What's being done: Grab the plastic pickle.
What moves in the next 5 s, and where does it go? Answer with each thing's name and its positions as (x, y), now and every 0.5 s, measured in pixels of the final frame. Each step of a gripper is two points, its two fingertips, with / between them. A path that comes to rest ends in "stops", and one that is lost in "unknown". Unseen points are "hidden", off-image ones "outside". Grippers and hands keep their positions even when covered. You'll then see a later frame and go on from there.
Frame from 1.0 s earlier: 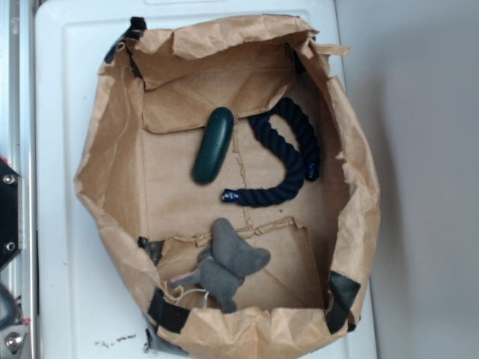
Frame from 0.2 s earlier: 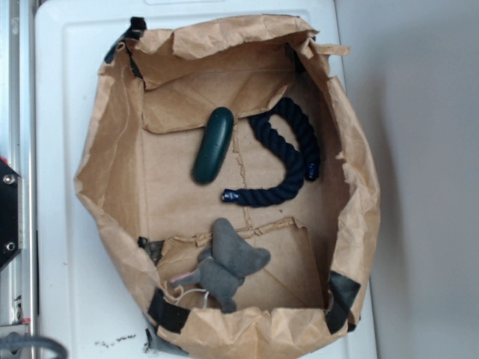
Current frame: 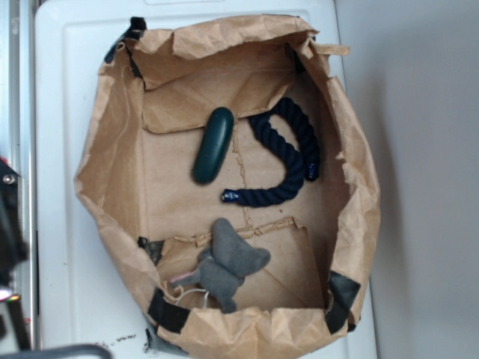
robot's right gripper: outside (118, 227)/(137, 341) (182, 202)/(210, 298) (182, 202)/(211, 297) (191, 207)/(225, 296) (213, 207)/(268, 271) (225, 156)/(279, 213) (197, 177)/(242, 231) (210, 183)/(256, 234) (203, 184)/(248, 237) (193, 179)/(240, 232)

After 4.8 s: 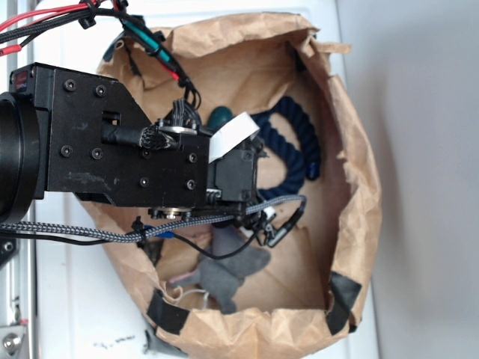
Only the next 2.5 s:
robot's right gripper: (203, 185)/(247, 238) (188, 171)/(240, 227) (190, 138)/(245, 189) (185, 128)/(235, 174) (203, 152)/(237, 183) (209, 165)/(240, 198)

